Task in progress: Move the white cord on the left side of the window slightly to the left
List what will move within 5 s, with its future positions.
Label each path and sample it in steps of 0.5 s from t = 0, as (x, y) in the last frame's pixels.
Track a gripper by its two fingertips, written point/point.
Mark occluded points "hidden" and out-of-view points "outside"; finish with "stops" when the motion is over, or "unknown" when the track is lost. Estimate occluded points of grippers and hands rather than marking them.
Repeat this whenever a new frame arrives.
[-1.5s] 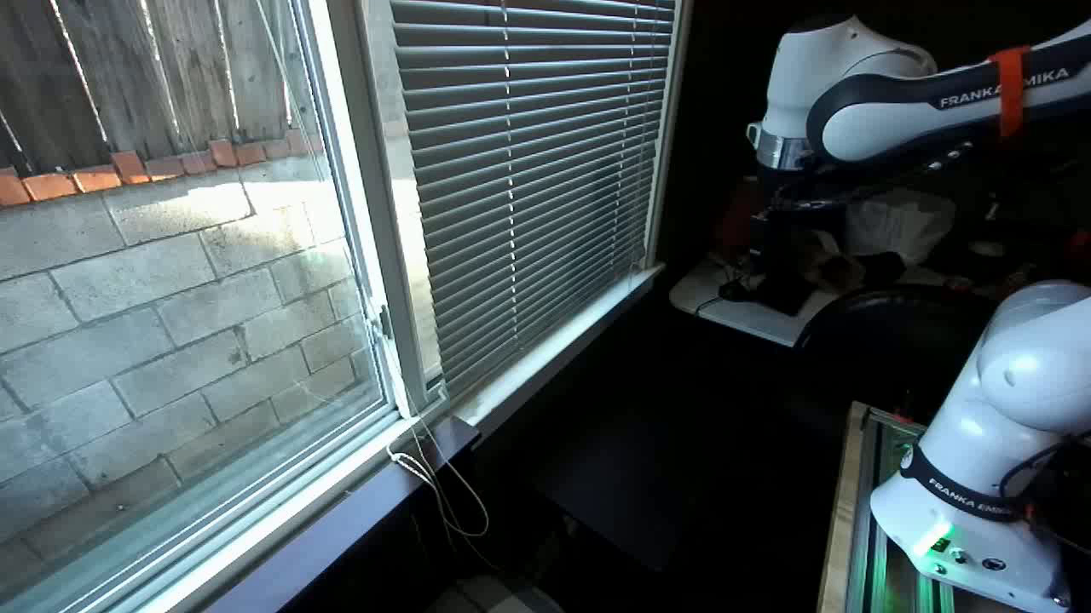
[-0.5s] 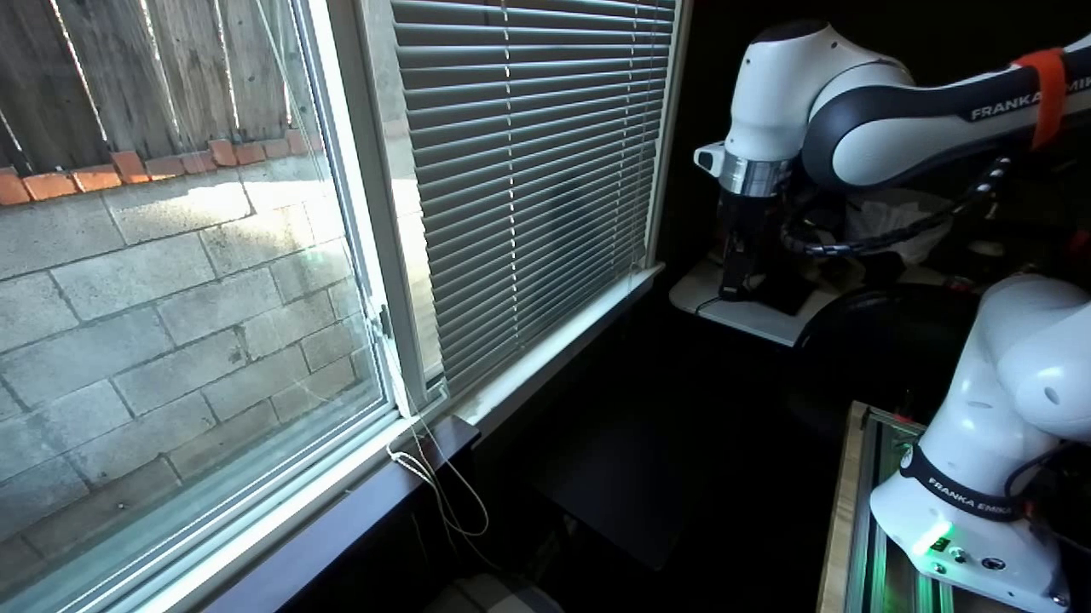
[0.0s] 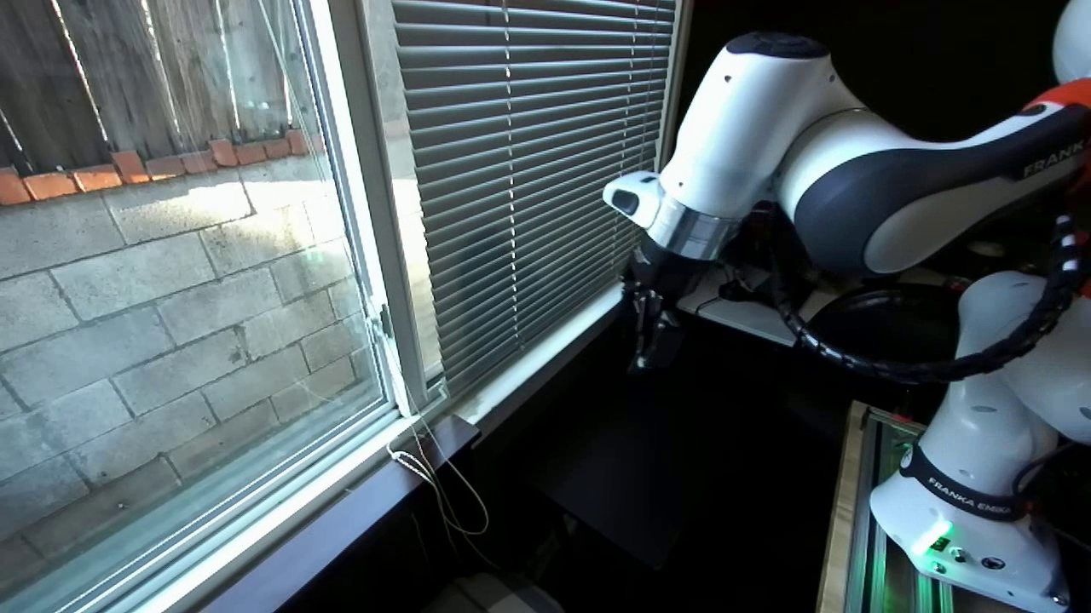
white blind cord: (372, 324) (372, 324) (372, 324) (372, 324) (372, 324) (372, 324) (372, 324) (372, 324) (370, 324) (358, 329) (290, 362)
gripper: (620, 320)/(634, 371) (482, 333)/(489, 385) (468, 336)/(476, 389) (426, 369)/(444, 426) (426, 337)/(448, 384) (426, 346)/(452, 383) (410, 345)/(441, 387) (389, 351)/(416, 389) (381, 376)/(390, 390) (378, 405)/(379, 406) (313, 452)/(314, 453)

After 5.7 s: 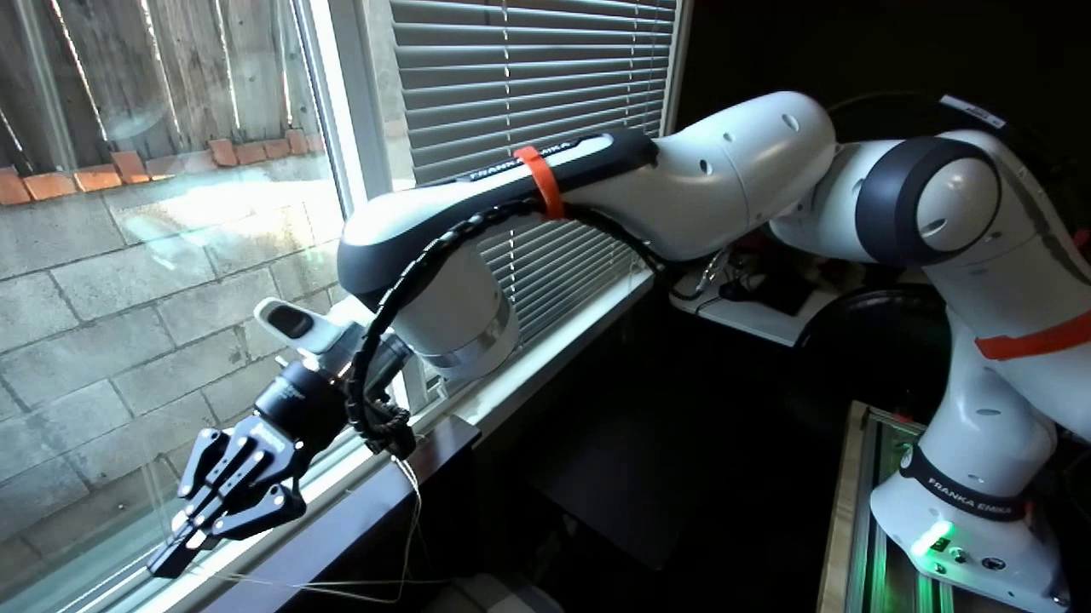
white blind cord: (157, 468) (91, 502) (87, 504) (43, 519) (71, 521) (99, 523) (126, 515) (150, 478) (175, 442) (205, 404) (257, 382)
gripper: (166, 574)/(167, 575) (101, 598)/(102, 599) outside outside outside outside outside outside outside (12, 119)/(10, 119) (129, 132)/(127, 132)

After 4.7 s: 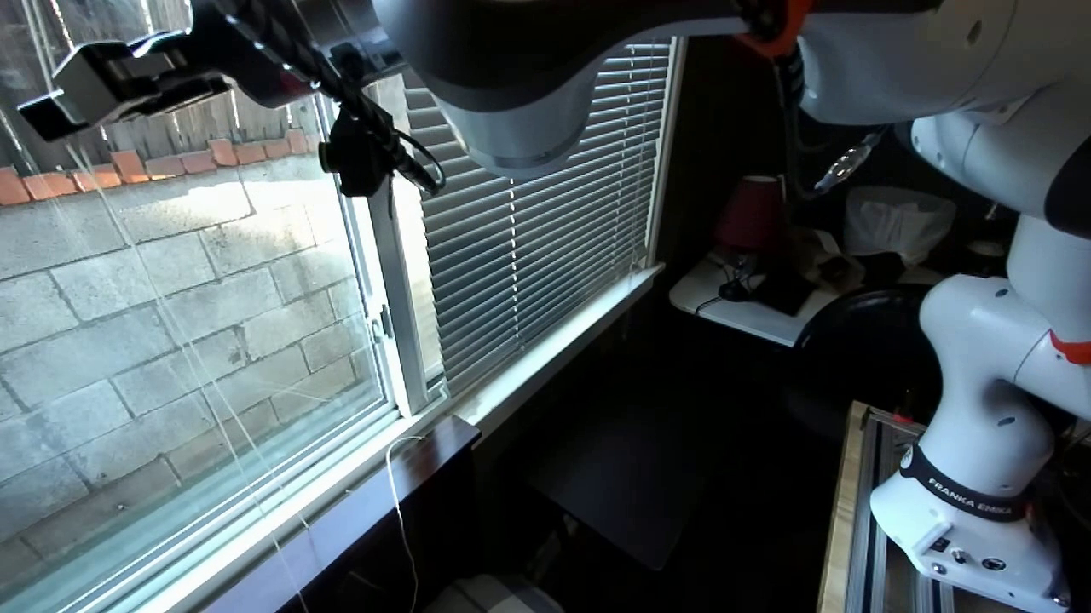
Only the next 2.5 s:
white blind cord: (218, 392) (278, 378) (351, 385) stops
gripper: (44, 125)/(42, 125) (186, 136)/(184, 136) (319, 174)/(316, 175) (420, 273)/(398, 291) (526, 349)/(513, 384) (550, 372)/(548, 408)

